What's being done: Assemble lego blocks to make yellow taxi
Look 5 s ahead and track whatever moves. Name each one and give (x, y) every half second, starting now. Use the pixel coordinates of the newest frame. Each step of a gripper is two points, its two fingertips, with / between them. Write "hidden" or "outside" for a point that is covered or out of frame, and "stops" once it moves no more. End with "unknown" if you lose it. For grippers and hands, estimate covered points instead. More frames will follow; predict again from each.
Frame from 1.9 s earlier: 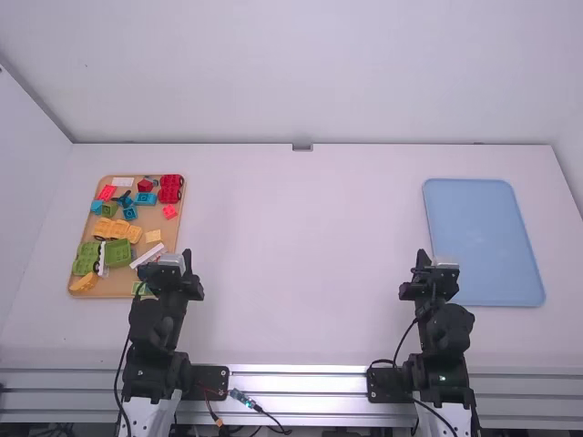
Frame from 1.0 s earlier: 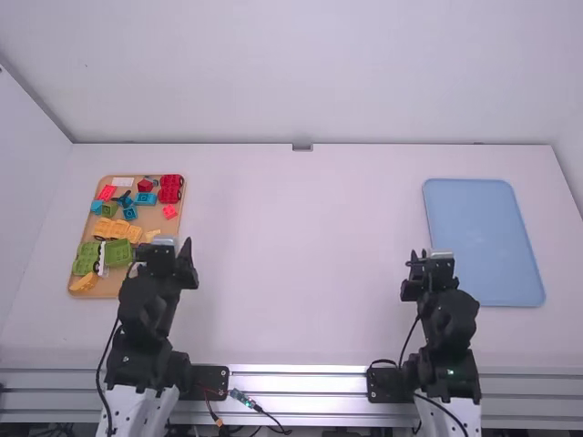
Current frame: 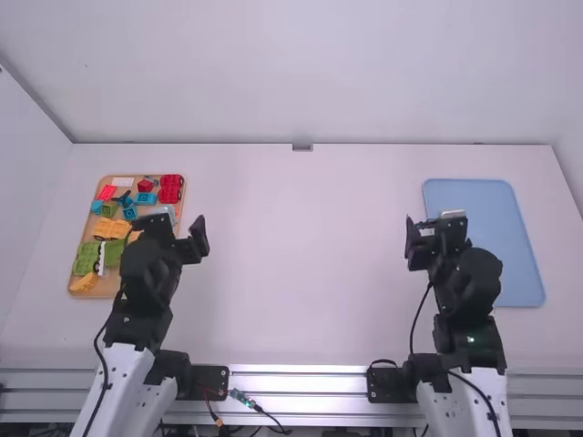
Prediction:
robot's left gripper: (169, 221)/(202, 218) (171, 214)/(209, 207) (166, 221)/(201, 206) (142, 217)/(175, 193) (92, 215)/(117, 183) (85, 230)/(100, 198) (95, 239)/(109, 208) (109, 232)/(120, 207) (110, 241)/(124, 210) (111, 246)/(126, 215) (111, 251)/(128, 221)
robot's right gripper: (409, 217)/(436, 213) (392, 195)/(430, 192) (390, 193)/(433, 191) (386, 200)/(426, 201) (385, 203)/(423, 204) stops

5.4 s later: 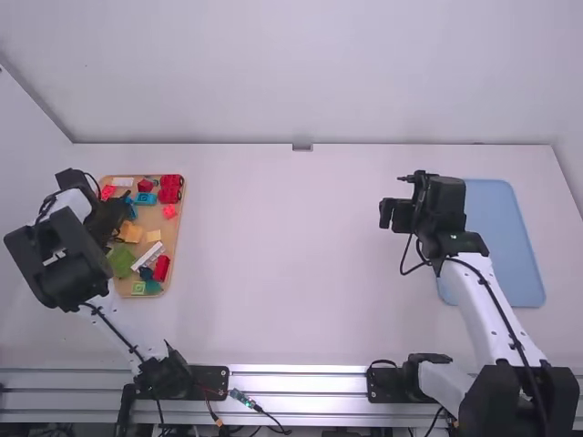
robot's left gripper: (109, 248)/(125, 218) (108, 249)/(125, 219) (111, 243)/(126, 212) (114, 247)/(129, 216) (105, 242)/(122, 211) (96, 227)/(113, 194) (100, 232)/(113, 200) (108, 237)/(121, 211) (111, 241)/(123, 214) (114, 246)/(127, 218) (120, 240)/(129, 218)
robot's right gripper: (381, 204)/(419, 205) (381, 204)/(419, 205) (381, 204)/(419, 205) (381, 204)/(419, 204) (381, 204)/(419, 204) (377, 203)/(415, 202) (369, 204)/(407, 201) stops

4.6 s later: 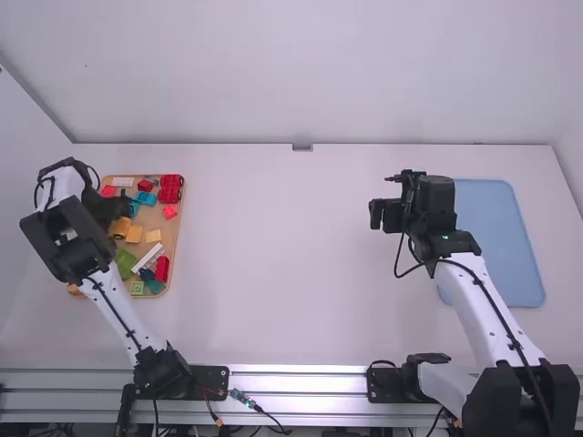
yellow wheeled car base: (112, 226) (113, 224) (114, 223) (105, 219) hidden (283, 251) (282, 271) (285, 278) (288, 274) stops
robot's left gripper: (115, 248)/(128, 219) (120, 238)/(128, 220) (120, 237)/(128, 221) (110, 235)/(119, 219) (137, 201)/(153, 187) (253, 243)/(268, 255) (274, 275)/(276, 294) (278, 267)/(279, 286) (281, 259)/(280, 293) (279, 246)/(270, 282) (214, 187)/(231, 222)

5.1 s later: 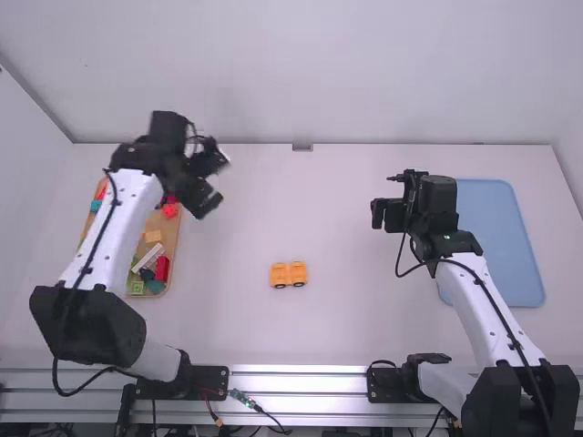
robot's left gripper: (187, 175)/(214, 203) (99, 204)/(140, 203) (108, 219)/(135, 219) (116, 225)/(137, 225) (121, 230)/(141, 229) (127, 235)/(142, 234) (130, 237)/(145, 235) (126, 237)/(139, 236) stops

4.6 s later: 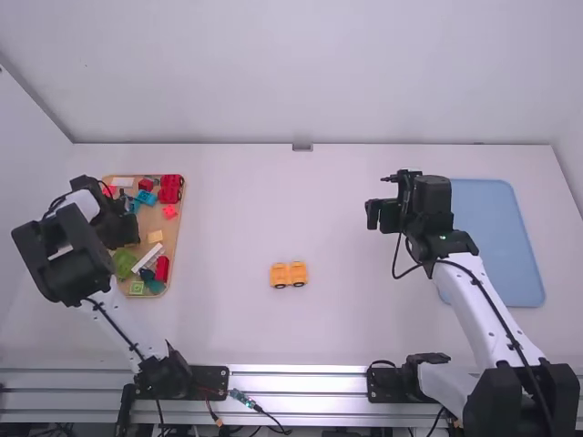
yellow lego block: (130, 238) hidden hidden hidden (271, 207) (292, 211) (296, 212) (297, 213) (298, 214) (308, 207) (339, 188)
robot's left gripper: (128, 244)/(139, 241) (127, 241)/(137, 239) (125, 206)/(135, 204) (226, 196)/(233, 202) (275, 205)/(278, 215) (298, 210)/(299, 220) (301, 211)/(302, 221) (303, 212)/(303, 222) (303, 212)/(303, 221) (302, 204)/(302, 239) (268, 200)/(272, 225)
robot's right gripper: (366, 204)/(404, 200) (366, 204)/(404, 200) (353, 202)/(388, 194) (324, 205)/(343, 180) (311, 223)/(308, 190) (303, 225)/(298, 195) (301, 221)/(297, 200) (298, 218)/(295, 203) (298, 215)/(296, 205) (301, 213)/(300, 204) (338, 186)/(339, 178)

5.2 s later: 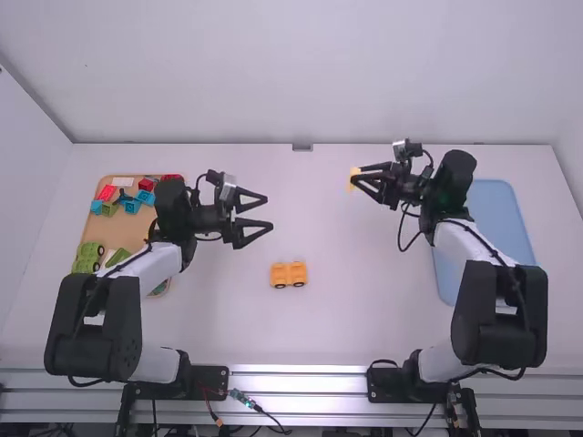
yellow lego block: (354, 179) hidden hidden (340, 268) (339, 273) stops
robot's left gripper: (267, 199)/(272, 225) (267, 202)/(273, 227) (256, 208)/(268, 234) (253, 202)/(262, 236) (252, 202)/(261, 236) (252, 203)/(261, 236) (256, 208)/(262, 244) (280, 237)/(280, 276) (277, 250)/(282, 287) (285, 256)/(290, 289) (286, 251)/(291, 284)
robot's right gripper: (352, 178)/(354, 172) (337, 211)/(344, 208) (341, 254)/(345, 245) (335, 275)/(336, 267) (331, 274)/(332, 265) (334, 292)/(339, 260) (321, 260)/(329, 225) (340, 275)/(354, 240) (335, 288)/(347, 253) (334, 287)/(343, 256) (334, 284)/(341, 259)

